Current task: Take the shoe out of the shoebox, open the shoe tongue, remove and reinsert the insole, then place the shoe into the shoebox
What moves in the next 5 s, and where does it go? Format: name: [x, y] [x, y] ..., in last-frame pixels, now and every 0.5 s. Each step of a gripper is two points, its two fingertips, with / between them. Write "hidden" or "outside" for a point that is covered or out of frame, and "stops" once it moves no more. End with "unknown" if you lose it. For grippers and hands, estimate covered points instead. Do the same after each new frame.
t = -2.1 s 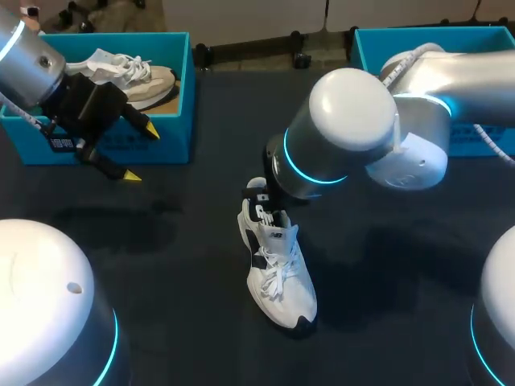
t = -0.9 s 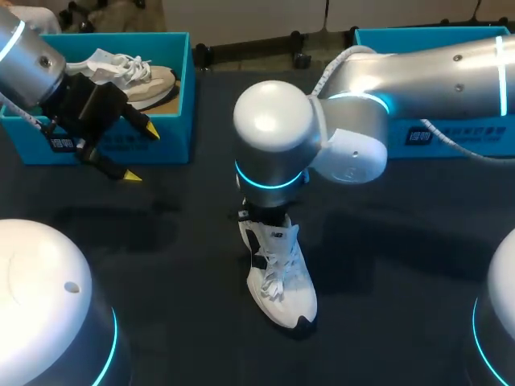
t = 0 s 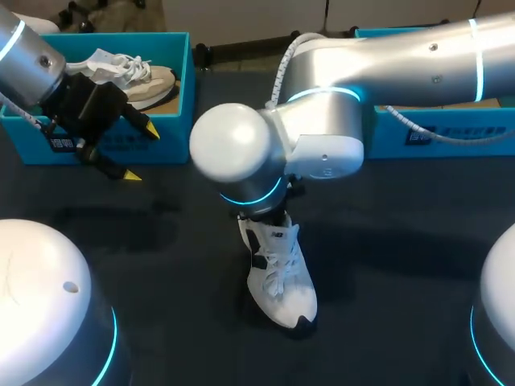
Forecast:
robot's right gripper: [275, 214]/[275, 214] [268, 223]/[268, 223] [262, 223]/[262, 223] [255, 222]/[255, 222] [260, 221]/[260, 221] [272, 227]/[272, 227] [263, 229]/[284, 226] [250, 236]/[291, 231] [250, 231]/[293, 224] [254, 220]/[301, 213] [260, 243]/[298, 241]

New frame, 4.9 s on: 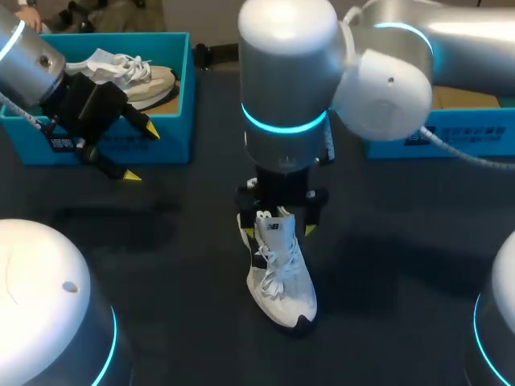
robot's right gripper: [256, 236]/[301, 234] [274, 249]/[289, 249] [269, 232]/[283, 230] [264, 225]/[279, 223] [265, 217]/[279, 215] [265, 219]/[283, 215] [253, 217]/[282, 192] [255, 214]/[276, 180] [264, 200]/[264, 162] [260, 204]/[250, 170] [261, 202]/[257, 186]

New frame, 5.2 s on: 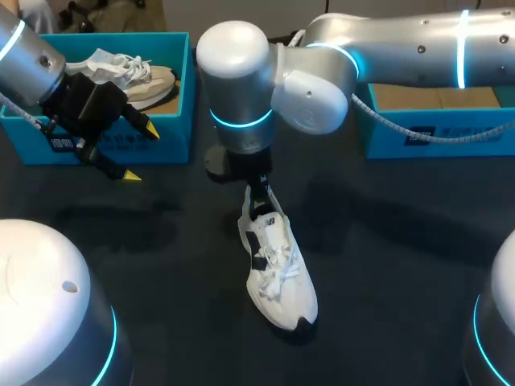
white sneaker with black trim: [278, 259] [278, 231] [290, 212] [305, 196] [341, 168] [389, 134] [439, 113] [459, 107] [459, 106] [495, 91] [510, 81]
robot's right gripper: [260, 198]/[258, 192] [257, 171]/[257, 167] [278, 123]/[277, 119] [283, 121]/[282, 117] [306, 105]/[305, 101] [363, 77]/[361, 73] [411, 59]/[410, 55] [428, 55]/[427, 51] [436, 51]/[435, 47] [487, 39]/[486, 35] outside

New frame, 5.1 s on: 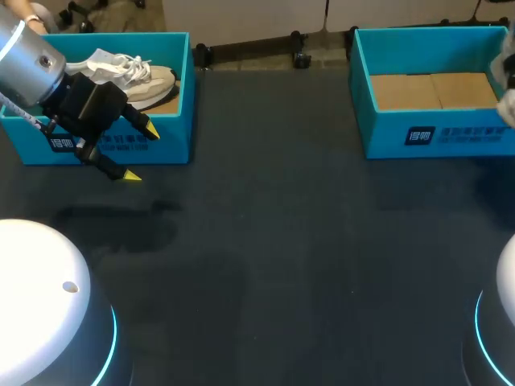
white sneaker with black trim: [513, 79] [496, 79] [481, 69] [472, 56] [469, 50] [465, 56] [459, 70] [452, 84] [450, 88] [450, 91] [452, 93]

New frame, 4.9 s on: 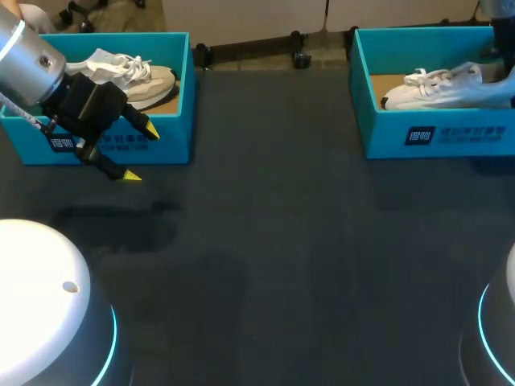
white sneaker with black trim: [452, 92] [452, 99] [451, 107] [451, 112] [451, 113] [453, 112] [456, 111] [454, 111] stops
robot's right gripper: outside outside outside outside [513, 108]/outside [513, 108]/outside outside outside [513, 113]/outside [500, 112]/outside [494, 101]/outside

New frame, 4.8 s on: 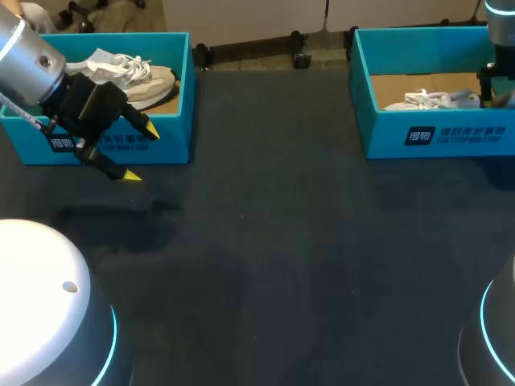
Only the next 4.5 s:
robot's left gripper: [154, 141]/[139, 178] [154, 141]/[139, 178] [154, 141]/[139, 178] [154, 141]/[139, 178] [154, 141]/[139, 178] [154, 141]/[139, 178] [137, 133]/[113, 170] [93, 99]/[58, 126] [83, 96]/[41, 105] [84, 99]/[40, 100]
robot's right gripper: [493, 107]/outside [501, 86]/outside [506, 86]/outside [492, 112]/[513, 111] [479, 147]/outside [478, 156]/outside stops

